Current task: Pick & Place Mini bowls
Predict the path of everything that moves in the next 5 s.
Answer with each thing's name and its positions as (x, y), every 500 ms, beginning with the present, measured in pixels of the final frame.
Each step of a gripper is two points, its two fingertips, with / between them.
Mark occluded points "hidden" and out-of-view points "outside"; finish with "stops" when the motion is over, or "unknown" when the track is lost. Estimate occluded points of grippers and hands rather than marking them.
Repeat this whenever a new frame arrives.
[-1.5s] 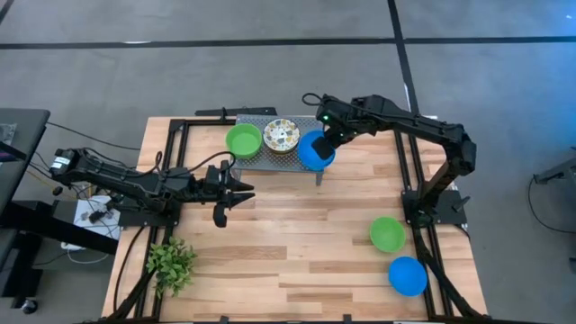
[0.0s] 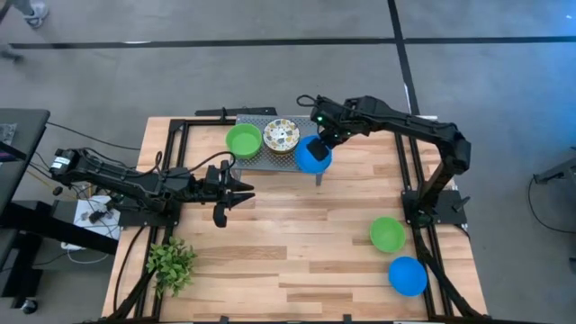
green mini bowl: (388, 234) (388, 234) (388, 234) (388, 234) (388, 234) (388, 234) (388, 234) (387, 234) (382, 233) (361, 232) (331, 231)
robot's left gripper: (255, 189)/(255, 194) (255, 189)/(255, 194) (255, 189)/(255, 194) (255, 189)/(255, 195) (254, 199)/(253, 205) (254, 198)/(253, 203) (254, 198)/(253, 203) (254, 198)/(253, 203) (254, 198)/(253, 203) (254, 203)/(252, 208) (242, 220)/(238, 227)
robot's right gripper: (325, 141)/(325, 141) (323, 141)/(326, 139) (319, 142)/(322, 139) (331, 166)/(333, 162) (362, 197)/(365, 194) (379, 209)/(382, 206) (387, 217)/(389, 214) (387, 220)/(389, 217) (386, 220)/(387, 217) (369, 225)/(369, 225) (335, 219)/(335, 219)

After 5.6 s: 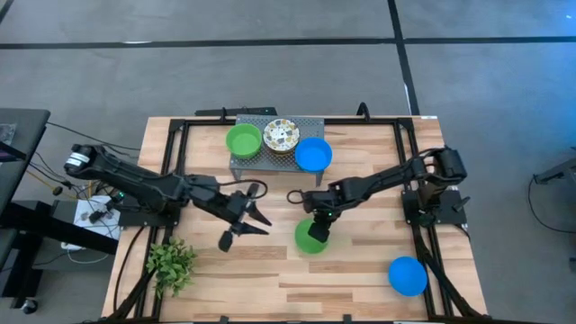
green mini bowl: (311, 236) (309, 231) (302, 230) (300, 230) (297, 230) (291, 233) (287, 235) (287, 237) (284, 240) (266, 232) (242, 182)
robot's left gripper: (271, 226)/(268, 233) (284, 231)/(281, 241) (292, 235)/(289, 246) (291, 237)/(288, 247) (286, 239)/(282, 248) (283, 240)/(280, 246) (277, 238)/(274, 244) (276, 243)/(275, 244) (273, 253)/(272, 254) (257, 254)/(257, 254) (233, 198)/(233, 199)
robot's right gripper: (317, 223)/(317, 223) (315, 219)/(315, 218) (308, 218)/(308, 218) (306, 218)/(306, 218) (304, 218)/(304, 218) (299, 224)/(300, 222) (296, 224)/(298, 223) (297, 229)/(299, 228) (298, 232)/(300, 231) (298, 234)/(299, 232) (299, 238)/(299, 235)

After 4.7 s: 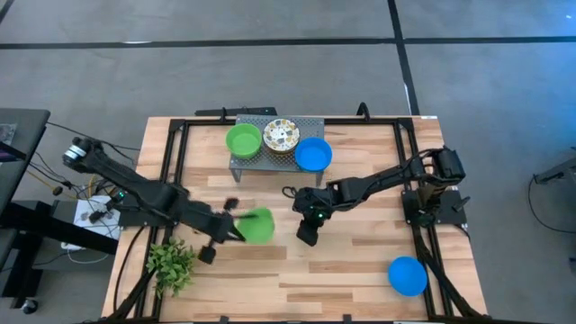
green mini bowl: (255, 226) (233, 152) (234, 145) (235, 138) (236, 131) (239, 134) (241, 137) stops
robot's left gripper: (246, 241)/(245, 241) (229, 173)/(229, 173) (237, 148)/(237, 149) (241, 149)/(241, 149) (238, 148)/(238, 148) (241, 150)/(241, 151) (242, 149)/(243, 152) (243, 147)/(245, 153) (248, 165)/(249, 172) (246, 204)/(245, 210) (251, 217)/(250, 224)

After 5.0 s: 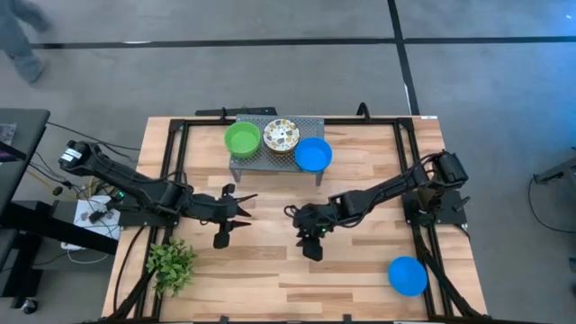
blue mini bowl: (408, 276) (408, 276) (408, 276) (408, 276) (408, 276) (407, 276) (406, 273) (405, 273) (404, 273) (394, 275) (376, 279)
robot's right gripper: (296, 245)/(297, 238) (317, 263)/(318, 254) (368, 269)/(368, 258) (385, 271)/(385, 263) (394, 266)/(395, 261) (398, 266)/(398, 261) (400, 265)/(400, 260) (402, 257)/(402, 252) (401, 257)/(401, 252) (397, 258)/(397, 253) (391, 263)/(391, 263)

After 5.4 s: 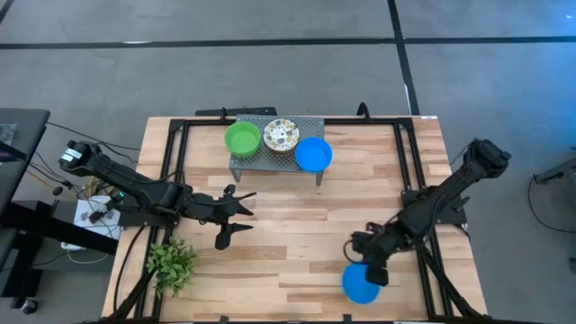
blue mini bowl: (362, 283) (311, 231) (310, 188) (314, 174) (319, 160) (320, 152) (316, 152) (314, 153) (315, 155) stops
robot's right gripper: (364, 264)/(364, 264) (319, 215)/(319, 215) (321, 174)/(321, 174) (329, 145)/(329, 145) (336, 139)/(336, 139) (335, 140)/(337, 138) (331, 139)/(334, 137) (323, 140)/(326, 137) (327, 141)/(327, 141) (324, 142)/(324, 142) (322, 147)/(325, 143)

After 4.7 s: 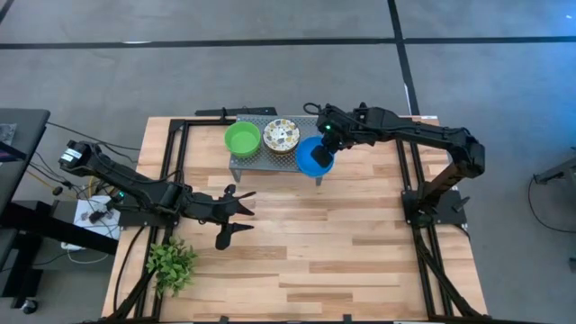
blue mini bowl: (315, 157) (315, 158) (315, 158) (314, 158) (314, 154) (315, 149) (317, 145) stops
robot's left gripper: (254, 215)/(253, 227) (254, 215)/(253, 227) (254, 215)/(253, 227) (255, 215)/(254, 227) (255, 215)/(254, 227) (255, 215)/(254, 227) (255, 215)/(253, 226) (229, 195)/(228, 199) (210, 179)/(210, 179) (210, 184)/(210, 185) (214, 189)/(213, 189)
robot's right gripper: (323, 143)/(324, 142) (321, 147)/(325, 142) (317, 149)/(321, 143) (319, 190)/(319, 189) (313, 183)/(313, 183) (315, 169)/(315, 169) (306, 179)/(306, 179) (314, 192)/(314, 192) (330, 193)/(330, 193) (345, 189)/(345, 189) (354, 195)/(354, 195)

